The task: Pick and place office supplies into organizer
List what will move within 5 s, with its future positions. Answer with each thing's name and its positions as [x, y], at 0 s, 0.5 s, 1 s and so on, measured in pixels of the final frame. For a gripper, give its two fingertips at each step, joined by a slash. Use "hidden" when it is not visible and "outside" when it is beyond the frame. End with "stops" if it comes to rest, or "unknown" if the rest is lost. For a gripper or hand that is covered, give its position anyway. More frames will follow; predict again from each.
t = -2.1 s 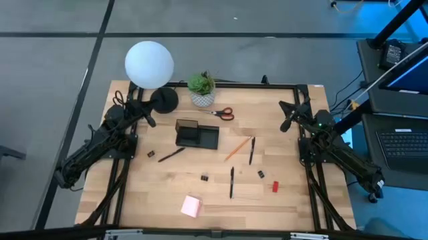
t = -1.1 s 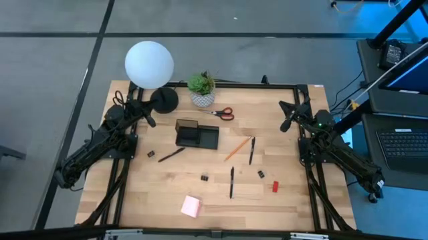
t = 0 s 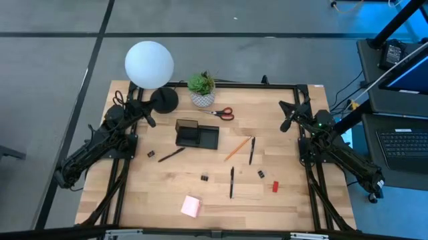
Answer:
robot's left gripper: [157, 101]/[157, 101] [157, 101]/[157, 101] [157, 101]/[157, 101] [157, 101]/[157, 101] [165, 111]/[166, 116] [169, 124]/[169, 132] [184, 128]/[185, 136] [178, 143]/[179, 150] [151, 154]/[153, 160] [151, 153]/[153, 159] [149, 151]/[151, 156]

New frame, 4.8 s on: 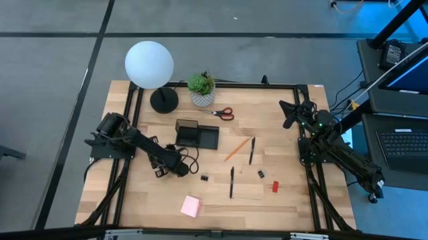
robot's left gripper: [149, 151]/[151, 157] [150, 152]/[152, 157] [151, 154]/[151, 156] [149, 155]/[149, 155] [174, 149]/[174, 149] [184, 140]/[184, 140] [185, 137]/[185, 137] [183, 138]/[183, 138] stops

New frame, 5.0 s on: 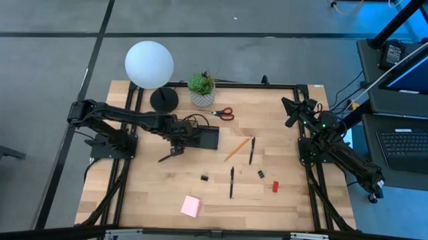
robot's left gripper: [180, 137]/[181, 140] [166, 151]/[167, 154] [156, 156]/[158, 160] [158, 157]/[159, 161] [157, 158]/[158, 163] [158, 159]/[158, 162] [158, 157]/[158, 157] stops

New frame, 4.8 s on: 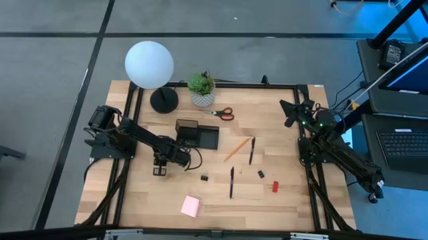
black pen: hidden hidden hidden hidden hidden [175, 154] [177, 154] [178, 153] [179, 151] [183, 148] [188, 144]
robot's left gripper: [160, 156]/[160, 160] [161, 156]/[161, 160] [161, 157]/[161, 160] [166, 157]/[166, 161] [170, 156]/[170, 160] [176, 155]/[176, 158] [184, 153]/[185, 157] [187, 153]/[187, 157] [185, 155]/[185, 156] [186, 157]/[186, 158] [194, 150]/[193, 151]

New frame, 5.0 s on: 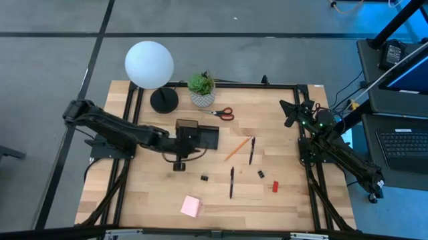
black pen: [188, 144] [190, 134] [193, 124] [190, 126] stops
robot's left gripper: [194, 150]/[193, 151] [199, 125]/[199, 126] [200, 118]/[200, 119] [195, 121]/[196, 122] [195, 121]/[195, 123] [195, 120]/[196, 123] [201, 141]/[200, 146] [203, 165]/[202, 170] [206, 172]/[205, 176] [206, 174]/[205, 178] [205, 175]/[205, 176]

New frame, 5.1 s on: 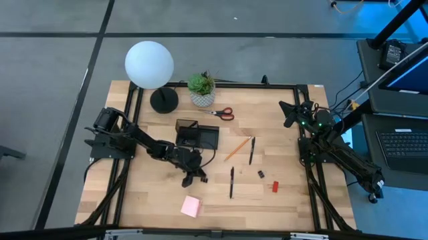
black binder clip: [204, 179] hidden hidden hidden hidden hidden [191, 140] stops
pink sticky note pad: [191, 206] [191, 206] [191, 206] [191, 206] [191, 206] [191, 206] [191, 206] [191, 206] [191, 205] [196, 194] [202, 177]
robot's left gripper: [205, 176]/[205, 176] [202, 170]/[202, 170] [192, 146]/[192, 146] [191, 144]/[191, 144] [192, 144]/[192, 145] [198, 148]/[198, 152] [192, 187]/[192, 188] [191, 200]/[191, 200] [191, 205]/[191, 205] [198, 192]/[198, 192] [205, 174]/[205, 174]

